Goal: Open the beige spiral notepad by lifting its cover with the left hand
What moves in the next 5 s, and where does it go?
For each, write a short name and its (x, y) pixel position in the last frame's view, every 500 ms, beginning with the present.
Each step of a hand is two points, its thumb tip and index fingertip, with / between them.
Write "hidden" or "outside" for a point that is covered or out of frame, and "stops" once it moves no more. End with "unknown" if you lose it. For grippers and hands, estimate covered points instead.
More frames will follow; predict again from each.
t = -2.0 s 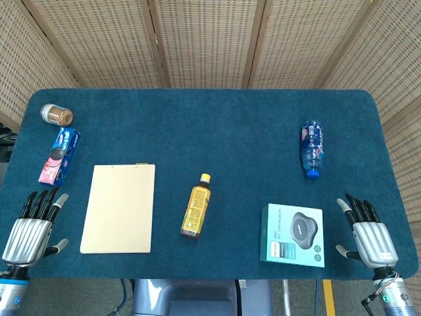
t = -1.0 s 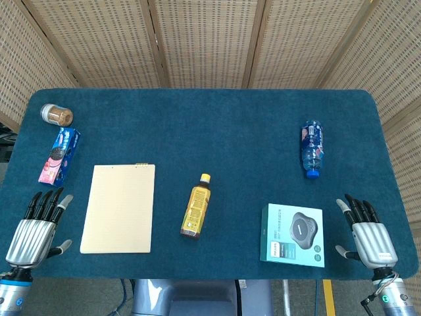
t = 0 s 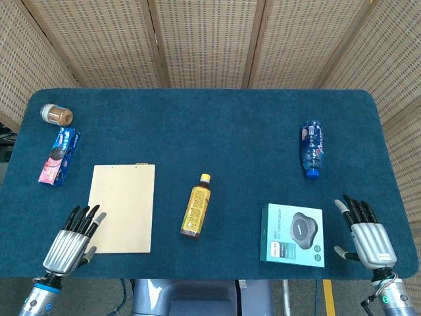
beige spiral notepad: (119, 209) (119, 209) (119, 209) (119, 209) (119, 208) (119, 207) (119, 205) (120, 198) (119, 194) (118, 192) (117, 190)
left robot hand: (95, 248)/(105, 213) (104, 255)/(117, 223) (110, 256)/(123, 227) (114, 254)/(126, 226) (115, 253)/(127, 225) (116, 251)/(127, 224) (116, 248)/(126, 222) (116, 238)/(126, 215) (114, 232)/(124, 209) (111, 221)/(119, 199) (109, 215)/(115, 194)

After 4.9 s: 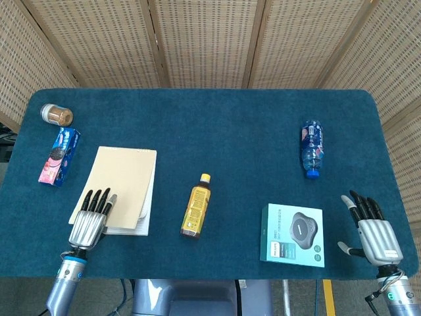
beige spiral notepad: (117, 191) (116, 188) (116, 186) (116, 184) (114, 186) (114, 197) (117, 211) (111, 226) (97, 237) (89, 242) (91, 240)
left robot hand: (110, 216)/(116, 195) (108, 210)/(112, 191) (106, 204)/(109, 188) (106, 198)/(108, 186) (104, 198)/(105, 186) (106, 209)/(108, 198) (109, 226)/(111, 216) (98, 242)/(101, 231) (81, 254)/(85, 243) (71, 257)/(76, 246) (78, 238)/(84, 226)

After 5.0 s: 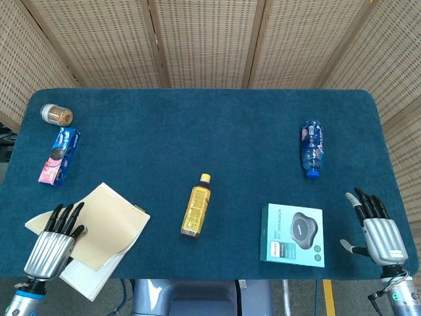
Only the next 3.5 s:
beige spiral notepad: (91, 240) (93, 236) (97, 228) (103, 218) (106, 209) (108, 202) (112, 196) (112, 196)
left robot hand: (78, 238)/(84, 226) (97, 208)/(101, 196) (108, 180)/(111, 169) (117, 157)/(120, 145) (120, 142)/(123, 131) (120, 140)/(123, 125) (117, 150)/(119, 120) (116, 169)/(116, 130)
right robot hand: (341, 240)/(346, 193) (342, 239)/(348, 192) (345, 236)/(354, 189) (346, 235)/(356, 188) (348, 233)/(359, 186) (350, 232)/(362, 185) (347, 233)/(359, 187) (345, 235)/(356, 188)

